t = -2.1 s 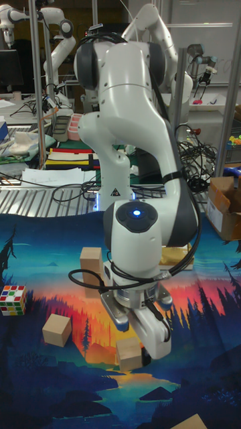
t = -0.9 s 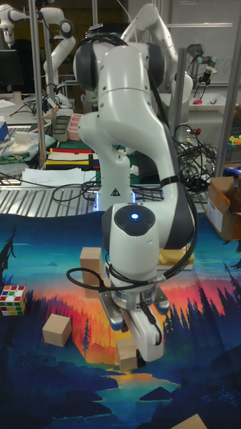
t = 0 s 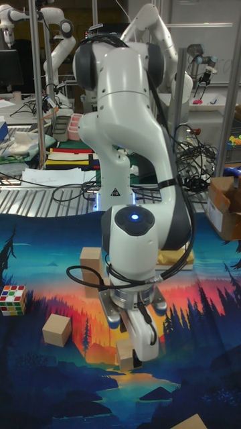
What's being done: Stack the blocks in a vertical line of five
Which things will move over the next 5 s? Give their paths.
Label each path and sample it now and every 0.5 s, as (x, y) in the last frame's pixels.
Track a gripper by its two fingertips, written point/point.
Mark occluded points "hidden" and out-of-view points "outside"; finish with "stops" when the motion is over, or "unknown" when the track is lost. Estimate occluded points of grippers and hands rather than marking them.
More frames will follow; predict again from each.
wooden block: (129, 354) (129, 354) (129, 354) (129, 353) (127, 350) (127, 345) (127, 340) (126, 334) (123, 325) (120, 315) (117, 306)
robot gripper: (123, 332)/(137, 367) (123, 332)/(137, 367) (123, 332)/(137, 367) (124, 334)/(136, 364) (125, 335)/(134, 358) (123, 331)/(135, 352) (122, 326)/(135, 347) (120, 321)/(135, 340) (115, 313)/(134, 329) (111, 306)/(132, 318) (107, 299)/(130, 307)

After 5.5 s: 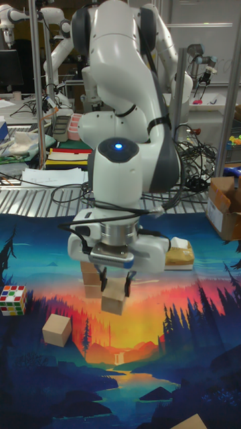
wooden block: (114, 296) (111, 290) (108, 283) (104, 277) (101, 271) (99, 262) (98, 255) (96, 247) (93, 245) (90, 245) (90, 244)
robot gripper: (103, 291)/(127, 296) (100, 286)/(124, 289) (96, 278)/(121, 280) (93, 272)/(118, 273) (90, 267)/(115, 269) (88, 257)/(112, 259) (86, 250)/(111, 251) (85, 243)/(108, 244) (82, 241)/(105, 242) (79, 241)/(102, 241) (79, 241)/(102, 241)

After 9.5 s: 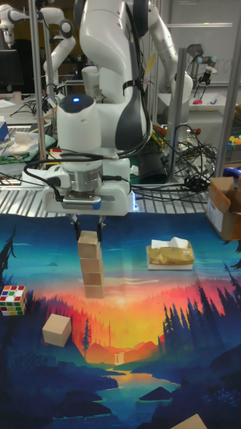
robot gripper: (78, 240)/(100, 242) (78, 240)/(100, 242) (76, 240)/(102, 242) (73, 240)/(104, 243) (70, 241)/(104, 245) (68, 241)/(105, 247) (62, 248)/(100, 255) (57, 255)/(95, 263) (54, 264)/(93, 272) (51, 274)/(90, 282) (47, 283)/(85, 290)

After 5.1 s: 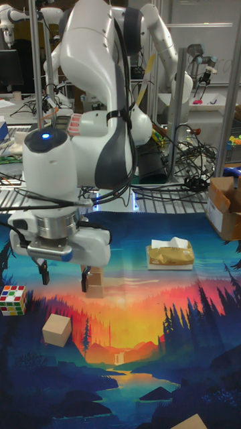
robot gripper: (46, 285)/(84, 292) (45, 287)/(83, 295) (44, 287)/(82, 296) (45, 287)/(82, 296) (46, 286)/(82, 296) (44, 289)/(81, 299) (41, 295)/(77, 304) (37, 300)/(74, 309) (36, 306)/(73, 314) (36, 311)/(73, 320) (37, 315)/(73, 323)

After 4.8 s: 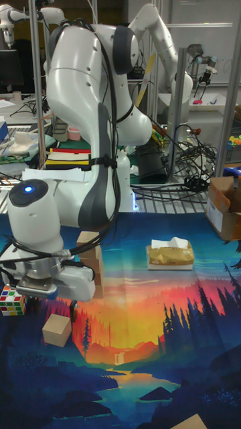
wooden block: (57, 330) (57, 330) (57, 330) (57, 330) (57, 330) (57, 330) (57, 328) (57, 324) (59, 318) (61, 309) (64, 302)
robot gripper: (37, 314)/(73, 322) (37, 317)/(73, 326) (38, 321)/(74, 329) (38, 325)/(74, 333) (41, 326)/(72, 333) (43, 326)/(69, 332) (45, 324)/(67, 330) (45, 320)/(68, 325) (47, 313)/(70, 319) (50, 304)/(73, 310) (52, 296)/(75, 303)

